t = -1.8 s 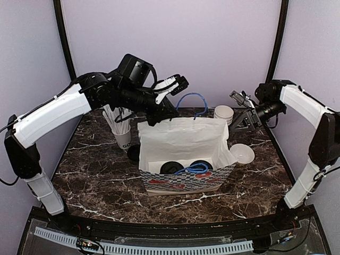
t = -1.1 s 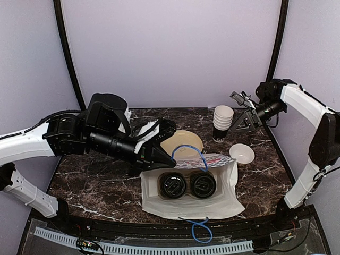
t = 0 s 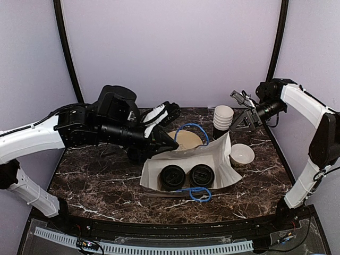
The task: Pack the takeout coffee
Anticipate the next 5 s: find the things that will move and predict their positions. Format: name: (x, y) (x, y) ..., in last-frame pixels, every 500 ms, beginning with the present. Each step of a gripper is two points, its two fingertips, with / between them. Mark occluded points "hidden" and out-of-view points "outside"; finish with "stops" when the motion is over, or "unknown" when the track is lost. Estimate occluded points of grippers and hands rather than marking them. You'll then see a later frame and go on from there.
checkered paper bag with blue handles: (190, 169) (186, 162) (187, 163) (187, 164) (186, 162) (185, 163) (180, 170) (178, 175) (177, 179) stops
carrier with two black-lidded coffee cups: (186, 178) (186, 174) (186, 174) (186, 175) (186, 174) (186, 174) hidden hidden (179, 188) stops
robot's left gripper: (177, 146)/(177, 147) (172, 122)/(177, 130) (170, 119)/(179, 135) (177, 123)/(182, 134) (179, 124)/(181, 129) (180, 126)/(180, 126) (183, 123)/(183, 124) (178, 128)/(182, 134) (163, 111)/(174, 132) (124, 94)/(138, 103) (97, 104)/(106, 104)
robot's right gripper: (232, 130)/(231, 128) (233, 129)/(231, 128) (234, 126)/(232, 124) (229, 138)/(221, 126) (213, 176)/(199, 159) (189, 162)/(189, 161) (189, 154)/(189, 154) (187, 164)/(179, 153) (200, 151)/(188, 130) (227, 113)/(225, 100) (230, 111)/(232, 105)

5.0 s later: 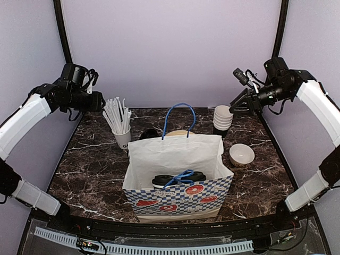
white wrapped straw: (116, 123) (116, 123) (115, 122) (108, 107) (113, 94) (127, 104) (194, 139) (205, 166) stops
robot's left gripper: (97, 104)/(106, 104) (106, 109)/(113, 109) (110, 108)/(110, 108) (96, 77)/(96, 77) (95, 55)/(95, 55) (105, 54)/(105, 54) (184, 93)/(184, 93) (150, 77)/(158, 79) (90, 111)/(102, 111) (100, 113)/(108, 111) (105, 114)/(108, 113)
robot's right gripper: (230, 111)/(232, 105) (229, 112)/(230, 107) (229, 113)/(230, 108) (229, 113)/(230, 108) (228, 114)/(229, 109) (227, 114)/(229, 110) (227, 115)/(229, 110) (228, 116)/(229, 111) (228, 116)/(229, 111) (228, 119)/(229, 114) (228, 119)/(230, 114)

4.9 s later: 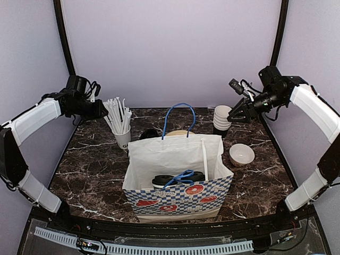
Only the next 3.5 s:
white wrapped straw: (113, 129) (96, 104) (80, 81) (126, 81) (172, 103) (201, 167) hidden hidden
robot's left gripper: (105, 114)/(108, 113) (104, 110)/(104, 109) (79, 60)/(79, 60) (111, 50)/(111, 50) (166, 61)/(165, 61) (202, 124)/(205, 122) (155, 89)/(168, 93) (85, 90)/(107, 94)
robot's right gripper: (228, 119)/(230, 114) (228, 119)/(230, 114) (229, 118)/(230, 113) (228, 117)/(230, 113) (228, 118)/(230, 113) (228, 119)/(230, 114) (233, 114)/(237, 108) (253, 81)/(269, 78)

